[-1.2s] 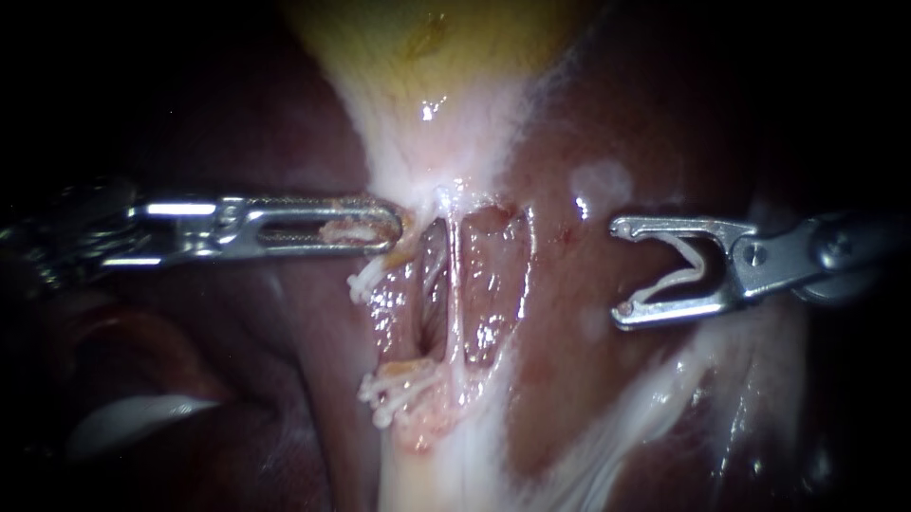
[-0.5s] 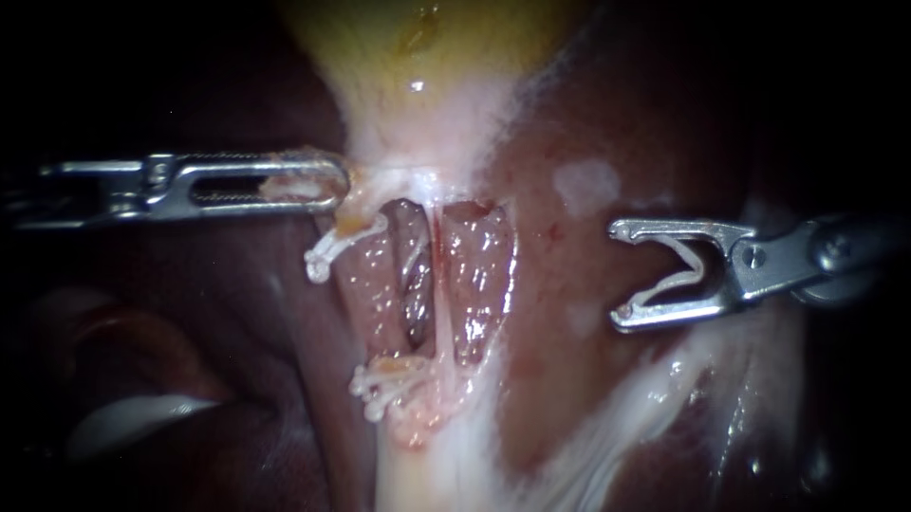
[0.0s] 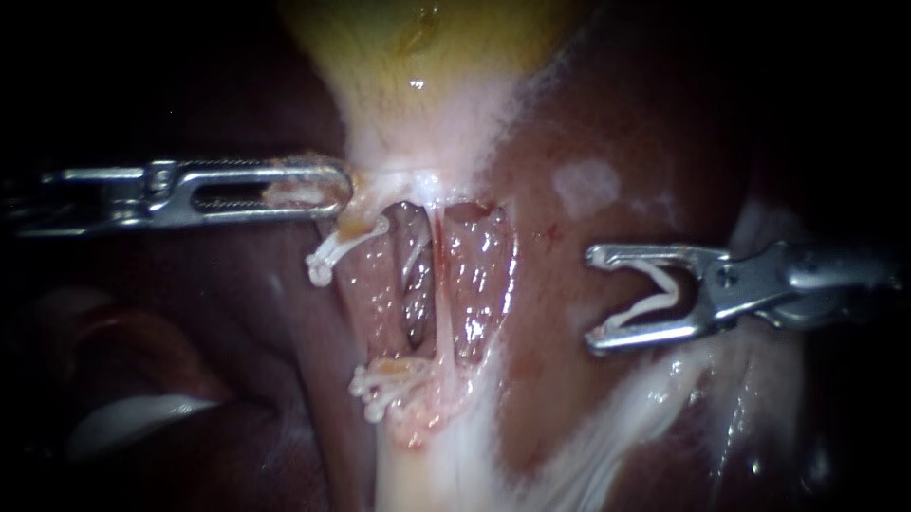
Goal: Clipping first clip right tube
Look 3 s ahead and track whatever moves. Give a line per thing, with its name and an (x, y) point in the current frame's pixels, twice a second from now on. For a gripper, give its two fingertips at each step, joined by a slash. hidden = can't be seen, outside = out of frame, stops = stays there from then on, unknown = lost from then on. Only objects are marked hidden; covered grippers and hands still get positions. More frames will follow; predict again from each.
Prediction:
white surgical clip: (639, 296) (554, 312) (492, 322) (463, 341) (453, 363) (452, 370) (450, 378)
right gripper: (588, 255)/(588, 341) (507, 277)/(502, 358) (448, 290)/(442, 366) (415, 311)/(415, 385) (402, 337)/(405, 405) (402, 353)/(403, 402) (403, 368)/(401, 398)

